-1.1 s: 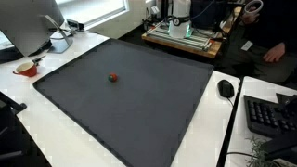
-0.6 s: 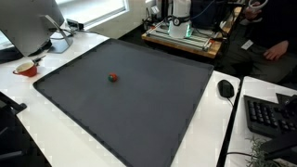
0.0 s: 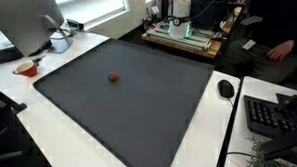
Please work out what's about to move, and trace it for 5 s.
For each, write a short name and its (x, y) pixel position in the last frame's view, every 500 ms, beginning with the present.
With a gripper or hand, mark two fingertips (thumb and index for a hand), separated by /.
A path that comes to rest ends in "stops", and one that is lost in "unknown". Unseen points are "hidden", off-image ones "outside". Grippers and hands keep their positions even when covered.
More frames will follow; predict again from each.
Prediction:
white ringed VR controller: hidden hidden (261, 11) (263, 19) (272, 17) (253, 28) (256, 29) (259, 29) (246, 26) (255, 28) (254, 28)
hand on the left: outside (263, 3)/(262, 6) (258, 10)/(253, 16) (260, 16)/(254, 23) (271, 13)/(265, 21) (251, 26)/(247, 32) (255, 25)/(250, 33) (257, 26)/(252, 34) (245, 23)/(240, 31) (251, 26)/(246, 33) (250, 26)/(246, 33)
gripper: outside outside outside/(152, 2) (136, 21)/(150, 25) (136, 31)/(148, 37) (132, 44)/(145, 48) (132, 55)/(144, 60) (131, 56)/(144, 61) (122, 64)/(134, 68) (117, 65)/(128, 70) (114, 71)/(125, 76)

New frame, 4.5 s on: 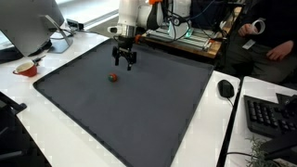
red and green toy strawberry: (113, 77) (113, 77) (113, 77) (111, 77) (108, 77) (105, 75) (103, 74) (103, 74) (103, 74) (108, 77) (110, 77)
white ringed VR controller: (255, 28) (254, 28) (252, 28) (253, 26) (256, 22) (259, 19) (261, 14) (261, 15) stops
hand on the left: (252, 26)/(247, 33) (250, 26)/(246, 33) (248, 26)/(244, 33) (250, 24)/(245, 30) (252, 21)/(247, 27) (255, 18)/(250, 24) (257, 14)/(253, 22) (257, 15)/(252, 23) stops
gripper: (117, 65)/(128, 70) (113, 71)/(124, 76) (108, 74)/(118, 79) (108, 78)/(114, 80) (107, 77)/(113, 80) (104, 75)/(109, 78) (103, 74)/(108, 77) (103, 74)/(108, 77) (103, 74)/(108, 77) (107, 77)/(112, 80) (107, 77)/(114, 80)

